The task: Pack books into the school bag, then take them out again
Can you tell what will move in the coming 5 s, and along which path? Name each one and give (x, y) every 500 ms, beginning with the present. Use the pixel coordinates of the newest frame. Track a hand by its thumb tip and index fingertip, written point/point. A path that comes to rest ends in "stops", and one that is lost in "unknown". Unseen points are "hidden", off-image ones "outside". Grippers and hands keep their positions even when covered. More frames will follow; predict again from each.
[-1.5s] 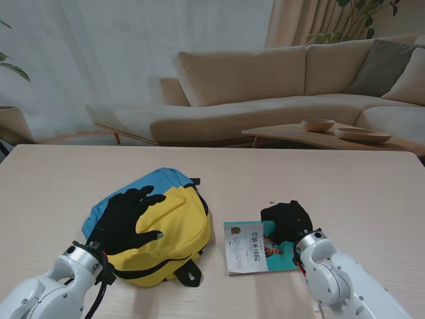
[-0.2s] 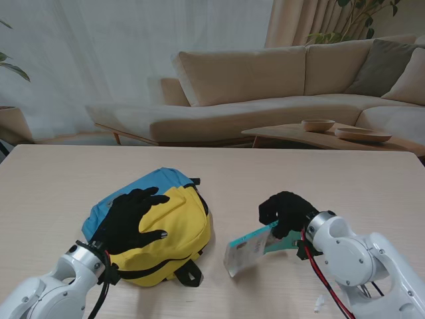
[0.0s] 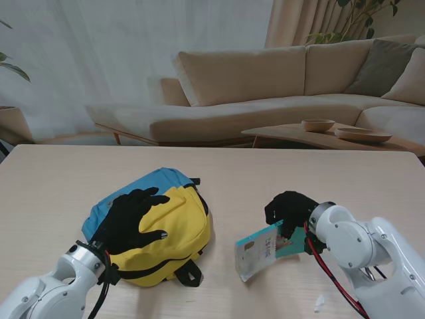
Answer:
teal and white book: (272, 247) (274, 230) (275, 214) (276, 219) (276, 222) (276, 221) (276, 215) stops
left hand: (166, 235)/(169, 199) (165, 235)/(168, 199) (165, 235)/(167, 199) (165, 234)/(167, 199) (164, 234)/(167, 198) (164, 233)/(167, 198) (164, 235)/(167, 200) (167, 247)/(173, 215) (168, 251)/(175, 229) (163, 230)/(167, 220) (162, 212)/(164, 200)
right hand: (283, 235)/(270, 223) (282, 223)/(272, 207) (281, 211)/(273, 192) (282, 216)/(273, 196) (280, 219)/(272, 197) (273, 219)/(268, 192) (259, 217)/(260, 181) (260, 223)/(261, 188) (261, 229)/(262, 198) (245, 235)/(242, 210) (215, 241)/(210, 220)

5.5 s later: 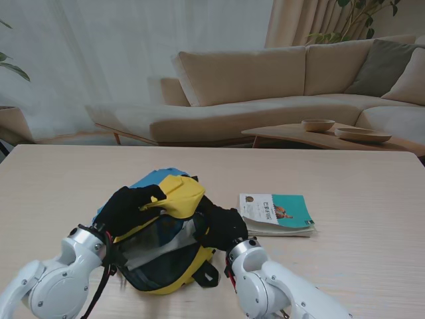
blue and white book: (156, 239) (156, 239) (163, 244) (174, 238) (207, 222) (283, 204) (263, 211) (273, 217) (288, 218) (294, 226) (297, 233)
left hand: (161, 210)/(165, 197) (157, 212)/(161, 200) (153, 209)/(156, 197) (145, 205)/(149, 194) (141, 205)/(145, 195) (143, 207)/(147, 197) (146, 210)/(149, 200) (148, 212)/(152, 202) (149, 213)/(152, 203) (148, 212)/(151, 203) (146, 211)/(149, 201)
right hand: (198, 238)/(195, 211) (191, 236)/(187, 214) (195, 234)/(189, 215) (216, 209)/(209, 198) (254, 174)/(250, 165) (284, 160)/(280, 150) (286, 171)/(284, 161) (297, 183)/(296, 172) (319, 187)/(321, 173) (296, 194)/(298, 171) (252, 207)/(252, 183)

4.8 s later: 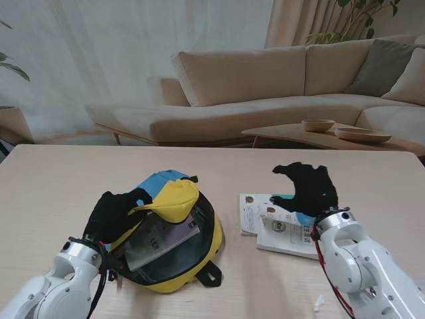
purple and white book: (158, 237) (158, 237) (158, 237) (158, 237) (165, 236) (185, 232) (223, 219) (261, 181) (294, 179) (309, 193) (315, 205)
left hand: (147, 212)/(150, 203) (143, 208)/(147, 199) (143, 209)/(147, 199) (143, 212)/(147, 202) (142, 212)/(146, 202) (138, 210)/(142, 201) (136, 211)/(140, 203) (134, 215)/(138, 207) (136, 215)/(139, 207) (139, 215)/(142, 207) (141, 217)/(145, 209)
right hand: (272, 199)/(274, 170) (216, 219)/(212, 205) (194, 229)/(190, 216) (191, 230)/(187, 213) (198, 220)/(195, 205) (219, 195)/(215, 184) (245, 165)/(241, 156) (285, 131)/(283, 121) (314, 122)/(313, 110) (330, 148)/(332, 134) (340, 178)/(343, 163)

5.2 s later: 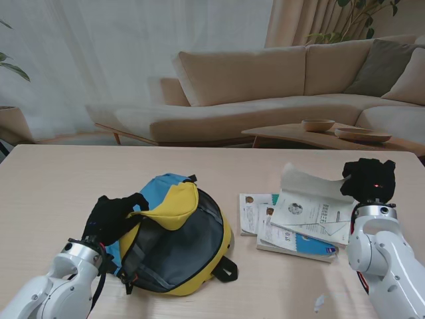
yellow and blue backpack: (169, 235) (169, 235) (168, 235) (167, 236) (157, 238) (138, 239) (136, 239) (140, 226) (145, 214) stops
purple and white book: (315, 209) (318, 217) (318, 221) stops
left hand: (142, 217)/(146, 209) (159, 229)/(159, 215) (180, 248)/(179, 232) (191, 263)/(192, 249) (154, 252)/(161, 251) (111, 254)/(115, 248) (123, 283)/(119, 270) (124, 270)/(123, 256) (134, 249)/(139, 228) (159, 237)/(164, 209) (195, 221)/(196, 195)
right hand: (343, 189)/(345, 175) (333, 198)/(343, 166) (318, 210)/(331, 189) (310, 221)/(321, 219) (311, 216)/(320, 216) (310, 214)/(319, 215) (309, 214)/(319, 215) (308, 214)/(317, 214) (301, 208)/(309, 204) (282, 211)/(285, 195) (246, 233)/(246, 205)

